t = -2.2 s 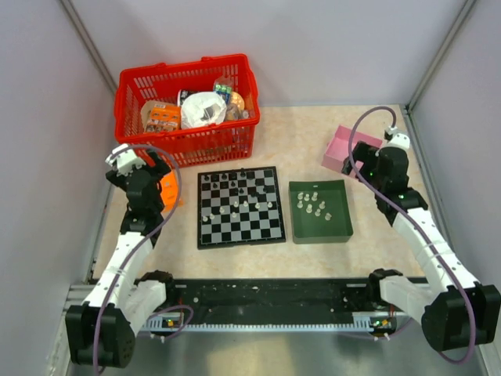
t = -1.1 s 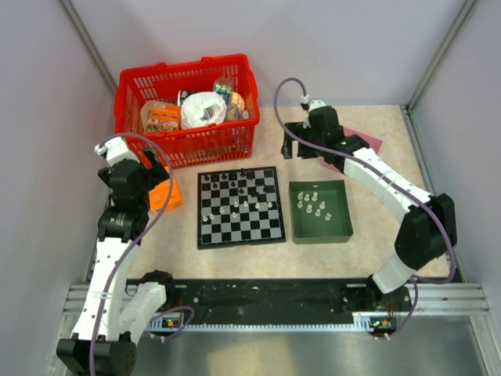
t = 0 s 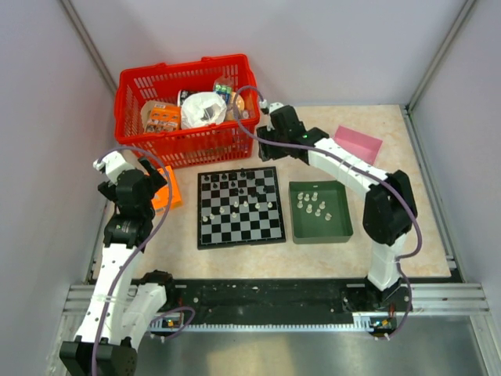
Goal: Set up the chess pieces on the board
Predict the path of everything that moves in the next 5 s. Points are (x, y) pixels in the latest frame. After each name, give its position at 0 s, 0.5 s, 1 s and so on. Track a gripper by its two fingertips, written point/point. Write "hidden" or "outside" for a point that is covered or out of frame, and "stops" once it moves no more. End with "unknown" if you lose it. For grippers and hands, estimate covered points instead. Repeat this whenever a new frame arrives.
chessboard: (240, 207) (240, 207) (240, 207) (240, 207) (240, 207) (240, 207) (240, 210) (240, 213) (241, 218) (242, 220) (244, 221)
black chess knight: (258, 183) (258, 183) (258, 183) (258, 183) (258, 183) (258, 183) (259, 186) (261, 189) (264, 194) (265, 196) (267, 198)
black chess rook: (265, 190) (265, 190) (265, 190) (265, 190) (265, 190) (265, 190) (266, 193) (267, 196) (269, 202) (271, 205) (272, 207)
black chess pawn: (257, 193) (257, 193) (257, 193) (257, 193) (257, 193) (257, 194) (258, 197) (259, 200) (261, 206) (263, 209) (264, 211)
black chess pawn: (252, 194) (252, 194) (252, 194) (252, 194) (252, 194) (252, 195) (253, 198) (255, 201) (257, 207) (258, 209) (260, 211)
black chess pawn: (241, 190) (241, 190) (241, 190) (241, 190) (241, 190) (241, 191) (242, 193) (243, 196) (245, 201) (246, 203) (248, 205)
robot's left gripper: (127, 188)/(152, 171) (127, 189)/(153, 172) (132, 188)/(157, 172) (139, 190)/(165, 175) (162, 204)/(185, 192) (173, 210)/(194, 197) (186, 223)/(205, 209) (197, 224)/(213, 212) (195, 232)/(211, 218) (197, 237)/(211, 223) (198, 241)/(210, 228)
robot's right gripper: (260, 155)/(271, 152) (254, 165)/(263, 162) (255, 163)/(266, 160) (267, 150)/(277, 151) (269, 163)/(278, 164) (263, 163)/(270, 165) (260, 168)/(267, 169) (259, 172)/(266, 173) (258, 178)/(266, 179) stops

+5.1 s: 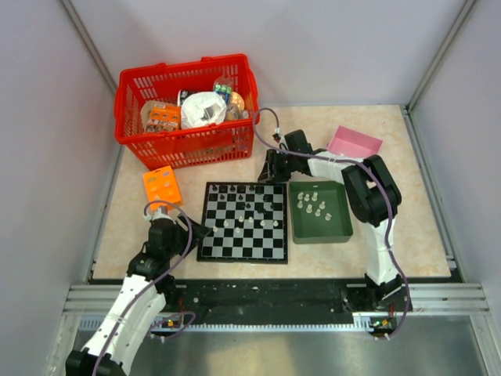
robot's left gripper: (198, 242)/(210, 229) (197, 245)/(209, 232) (177, 220)/(198, 207) (162, 199)/(190, 190) (152, 202)/(181, 195) (149, 201)/(177, 193) stops
robot's right gripper: (258, 181)/(266, 182) (258, 181)/(265, 182) (267, 168)/(276, 169) (270, 166)/(279, 165) (260, 180)/(268, 178) (256, 185)/(263, 183) (257, 189)/(263, 187) (258, 188)/(261, 187) (258, 187)/(260, 186) (257, 185)/(260, 184) (256, 185)/(264, 182)

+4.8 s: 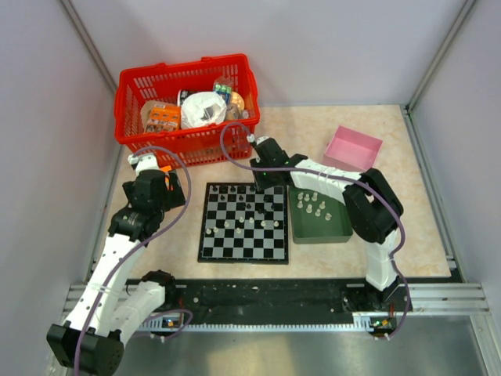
robot's left gripper: (148, 201)/(177, 193) (147, 201)/(176, 193) (147, 201)/(176, 193) (147, 201)/(176, 192) (147, 200)/(176, 192) (147, 200)/(176, 192) (147, 200)/(176, 192) (147, 200)/(176, 192) (147, 200)/(176, 192) (148, 200)/(177, 192) (140, 162)/(168, 147)
robot's right gripper: (256, 186)/(262, 184) (258, 185)/(265, 182) (260, 194)/(268, 191) (264, 198)/(268, 197) (265, 188)/(268, 187) (264, 194)/(270, 192) (267, 194)/(269, 193) (268, 188)/(270, 187) (268, 187)/(270, 186) (266, 188)/(273, 186) (267, 193)/(275, 190)

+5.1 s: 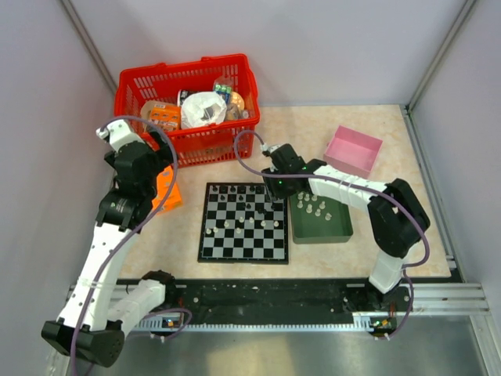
black chess rook: (273, 207) (273, 207) (274, 202) (277, 191) (279, 189) (279, 189) hidden hidden hidden hidden hidden
black chess pawn: (265, 211) (265, 211) (265, 211) (265, 211) (265, 211) (265, 211) (265, 211) (265, 211) (265, 211) (266, 209) (273, 203)
robot's left gripper: (140, 158)/(167, 143) (145, 168)/(173, 156) (147, 170)/(176, 159) (146, 169)/(175, 158) stops
robot's right gripper: (269, 198)/(277, 195) (269, 203)/(276, 200) (274, 201)/(276, 200) (277, 188)/(279, 187) (276, 186)/(279, 185) (274, 185)/(282, 183) (262, 195)/(270, 192) (262, 207)/(269, 204) (263, 210)/(267, 208) (265, 209)/(267, 209) (276, 198)/(277, 198)

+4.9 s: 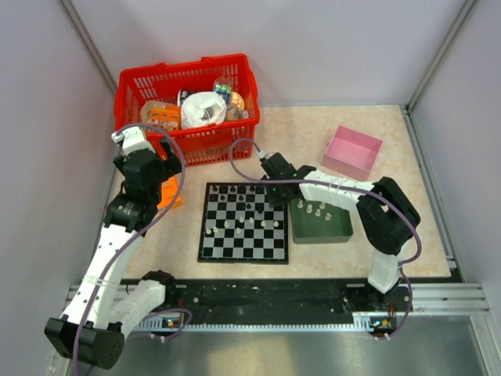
black chess pawn: (271, 205) (279, 197) (279, 197) (279, 197) hidden hidden hidden hidden hidden hidden (279, 197)
black chess pawn: (260, 211) (260, 211) (260, 211) (260, 211) (260, 211) (260, 211) (260, 211) (260, 211) (262, 208) (266, 202) (269, 198)
robot's right gripper: (272, 203)/(273, 202) (280, 195)/(281, 195) (277, 196)/(281, 195) (275, 193)/(282, 191) (259, 208)/(265, 205) (256, 210)/(263, 207) (258, 208)/(262, 206) (258, 210)/(261, 208) (261, 207)/(262, 206) (269, 197)/(270, 197) (269, 197)/(271, 196)

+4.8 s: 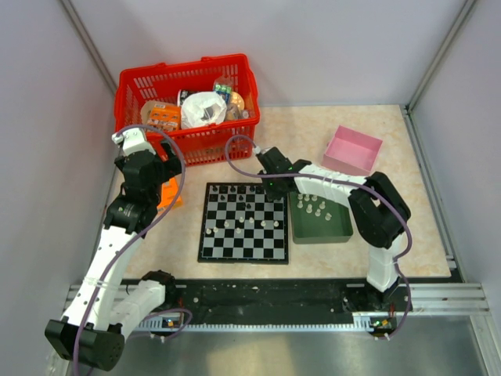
robot's right gripper: (270, 197)/(272, 196) (268, 197)/(272, 196) (264, 193)/(270, 191) (248, 203)/(254, 201) stops

